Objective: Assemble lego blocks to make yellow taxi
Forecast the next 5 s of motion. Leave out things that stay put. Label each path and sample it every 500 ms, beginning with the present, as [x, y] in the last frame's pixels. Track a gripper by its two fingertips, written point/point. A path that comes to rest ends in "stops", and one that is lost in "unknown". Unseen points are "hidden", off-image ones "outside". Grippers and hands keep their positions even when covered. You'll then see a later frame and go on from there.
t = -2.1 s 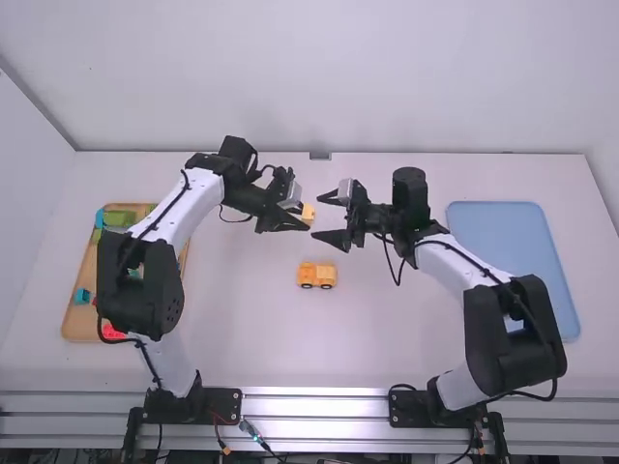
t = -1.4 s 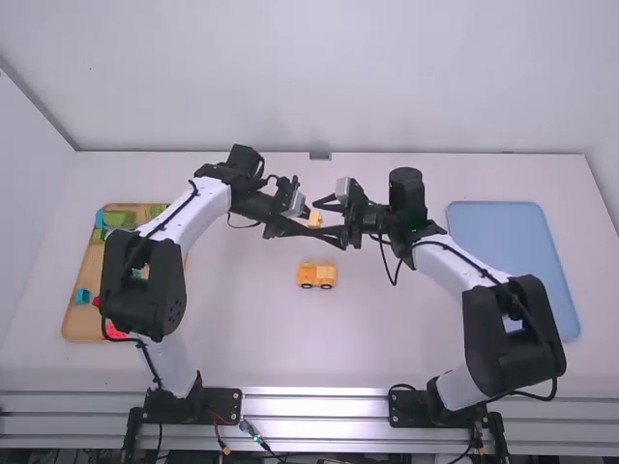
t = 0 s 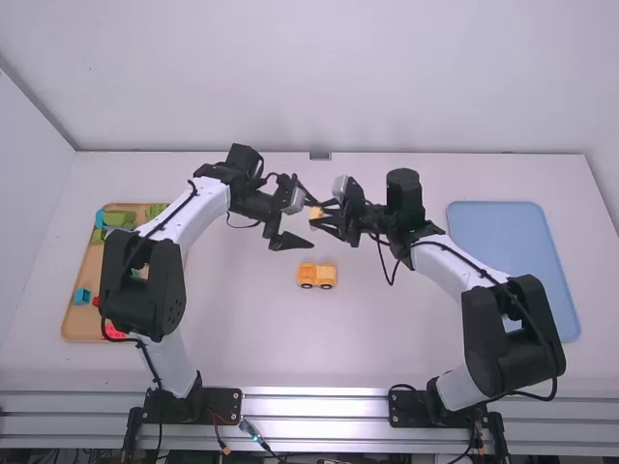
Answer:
small yellow brick: [316, 215] hidden hidden [279, 276] hidden [276, 278] stops
robot's left gripper: [320, 206]/[313, 245] [273, 205]/[294, 231] [200, 197]/[242, 207] [126, 236]/[167, 218] [131, 238]/[169, 219] [165, 229]/[202, 226] [232, 233]/[260, 259] [267, 252]/[271, 287] [274, 259]/[275, 286] [275, 263]/[275, 285] [275, 272]/[275, 284]
robot's right gripper: [312, 220]/[315, 209] [319, 227]/[326, 218] [302, 238]/[308, 228] [269, 270]/[269, 259] [269, 284]/[270, 264] [270, 262]/[279, 229] [309, 231]/[332, 198] [349, 235]/[383, 210] stops

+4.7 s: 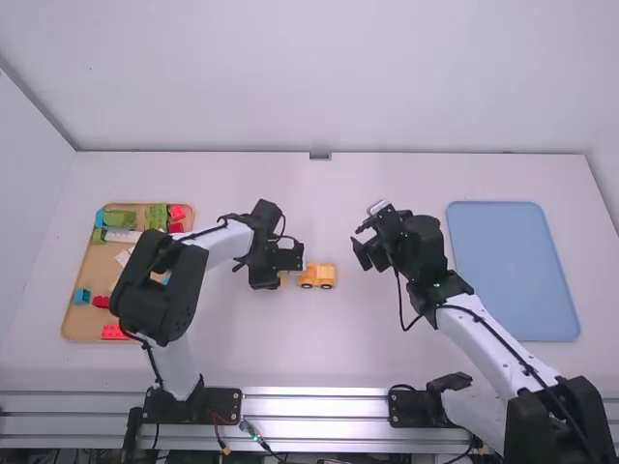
small yellow brick: [280, 277] [280, 277] [284, 247] [281, 249] [273, 274] hidden [268, 274] stops
robot's left gripper: [274, 268]/[274, 288] [275, 274]/[275, 284] [268, 264]/[273, 271] [268, 266]/[277, 264] [273, 281]/[276, 272] [270, 292]/[268, 258] [262, 282]/[272, 248] [259, 216]/[296, 199] [234, 202]/[273, 207] [236, 209]/[257, 240] [260, 231]/[258, 266]
robot's right gripper: [352, 237]/[386, 213] [352, 237]/[386, 213] [352, 227]/[387, 203] [360, 222]/[396, 199] stops

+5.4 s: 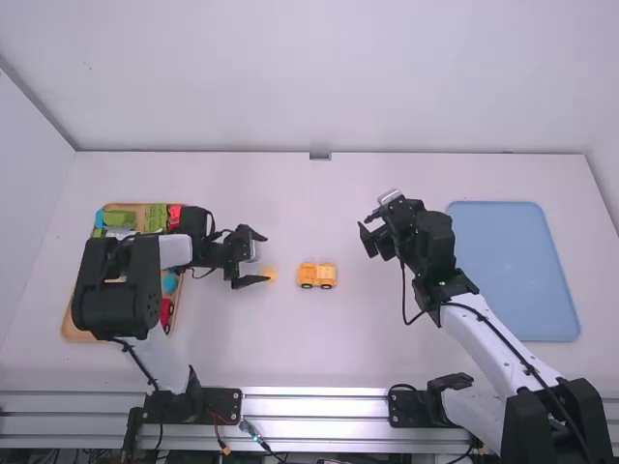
small yellow brick: [268, 274] [268, 273] [268, 271] [271, 266] [293, 269] [301, 268] [308, 268] stops
robot's left gripper: [268, 240]/[270, 277] [268, 253]/[271, 282] [269, 264]/[270, 279] [273, 265]/[273, 276] [296, 263]/[295, 273] [305, 261]/[304, 271] [316, 266]/[315, 276] stops
robot's right gripper: [360, 222]/[396, 199] [359, 222]/[396, 199] [355, 224]/[390, 200] [350, 236]/[382, 209] [331, 278]/[342, 243] [317, 290]/[320, 254] [318, 283]/[320, 264] [318, 284]/[320, 264] [318, 285]/[320, 265] [318, 289]/[318, 268] [316, 290]/[317, 269]

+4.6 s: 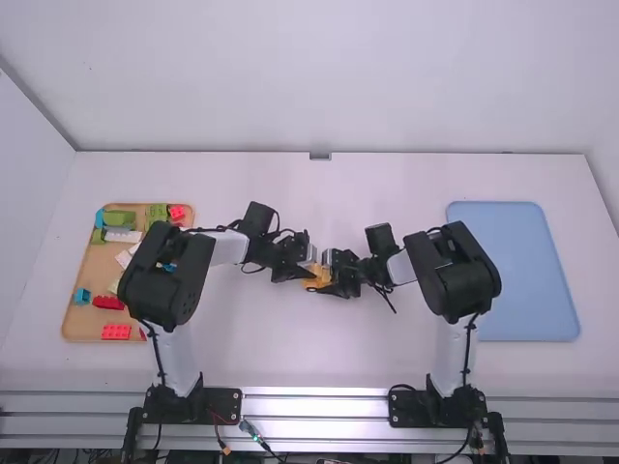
robot's left gripper: [316, 265]/[315, 275] [315, 265]/[314, 275] [313, 260]/[313, 270] [314, 266]/[314, 276] [315, 267]/[314, 277] [318, 266]/[317, 288] [319, 260]/[318, 286] [315, 254]/[316, 260] [313, 262]/[313, 262] stops

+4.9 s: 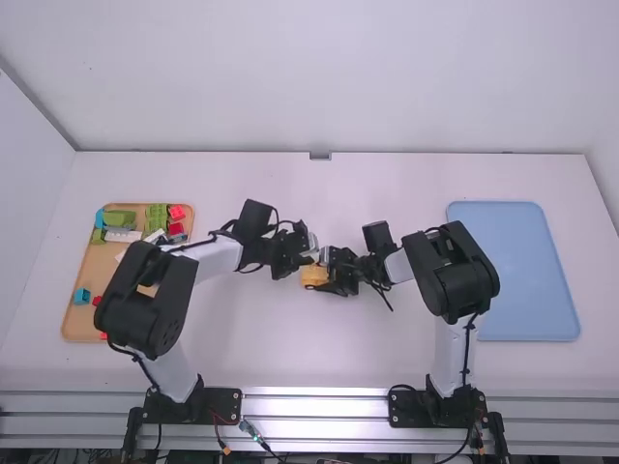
robot's left gripper: [313, 261]/[313, 261] [316, 272]/[316, 272] [318, 273]/[318, 273] [307, 262]/[307, 262] [254, 211]/[266, 235] [229, 221]/[252, 230] [161, 254]/[198, 238] [101, 292]/[143, 274] [117, 287]/[137, 284] [123, 291]/[141, 289] [128, 302]/[146, 300]
robot's right gripper: [316, 286]/[317, 266] [316, 286]/[317, 266] [317, 286]/[318, 266] [316, 286]/[317, 266] [317, 293]/[319, 259] [335, 279]/[342, 245] [339, 268]/[347, 233] [341, 266]/[350, 231] [340, 255]/[350, 221] stops

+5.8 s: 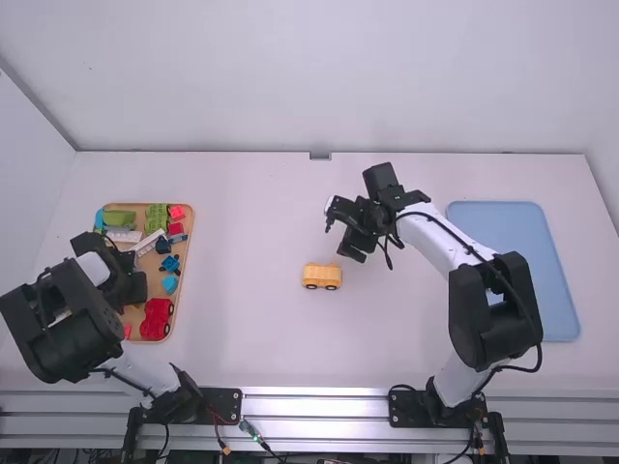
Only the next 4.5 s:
robot's left gripper: [128, 301]/[144, 298] [133, 302]/[144, 300] [136, 303]/[145, 301] [141, 300]/[149, 298] [141, 275]/[148, 272] [192, 228]/[200, 230] [266, 223]/[272, 229] [275, 225]/[280, 231] [291, 225]/[296, 232] [295, 226]/[299, 232]
robot's right gripper: [339, 251]/[351, 217] [339, 250]/[350, 216] [339, 250]/[350, 216] [339, 249]/[350, 214] [336, 243]/[349, 209] [314, 224]/[334, 196] [313, 218]/[329, 204] [300, 231]/[309, 218] [297, 229]/[309, 217] [293, 230]/[303, 221]

